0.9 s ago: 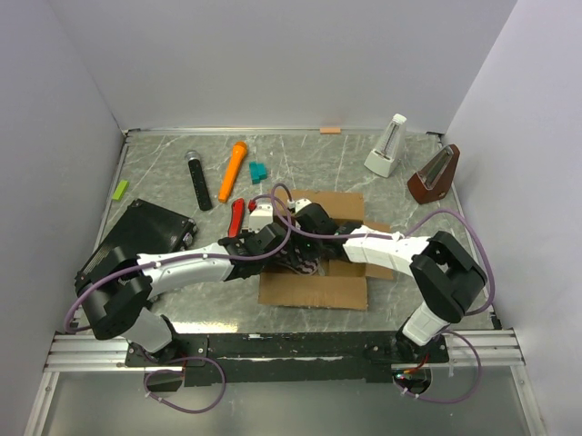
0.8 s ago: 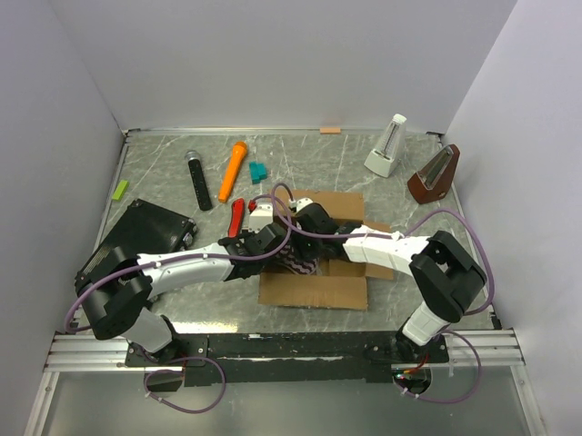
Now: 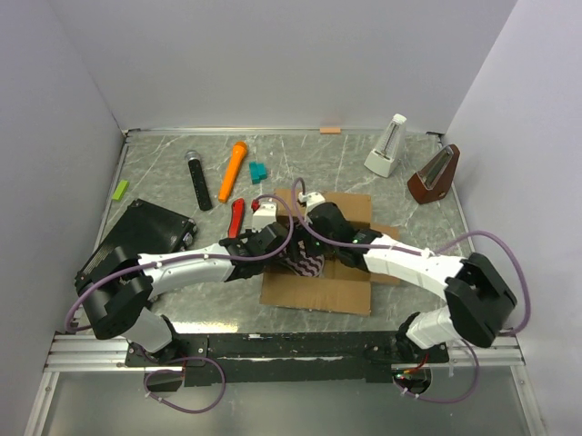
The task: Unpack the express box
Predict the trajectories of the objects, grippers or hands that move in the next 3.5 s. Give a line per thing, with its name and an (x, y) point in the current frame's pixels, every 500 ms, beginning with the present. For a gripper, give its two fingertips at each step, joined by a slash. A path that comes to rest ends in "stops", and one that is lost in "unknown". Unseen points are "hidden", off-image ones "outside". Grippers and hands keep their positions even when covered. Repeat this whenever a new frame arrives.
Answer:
brown cardboard box: (321, 252) (323, 251) (322, 252) (321, 252) (310, 244) (293, 233) (289, 231) (295, 232)
purple and white zigzag cloth: (303, 259) (303, 259) (300, 257) (305, 251) (319, 236) (357, 213) (385, 235) (382, 248)
robot's left gripper: (269, 249)/(269, 249) (271, 251)/(272, 251) (270, 252)/(270, 252) (269, 251)/(270, 251) (260, 247)/(261, 247) (238, 240)/(238, 240) (234, 241)/(234, 241) (228, 243)/(244, 241)
robot's right gripper: (287, 250)/(309, 241) (285, 259)/(303, 251) (299, 254)/(299, 254) (302, 247)/(302, 247) (318, 233)/(318, 233) (369, 205)/(369, 205) (397, 231)/(397, 231) (378, 232)/(400, 244)

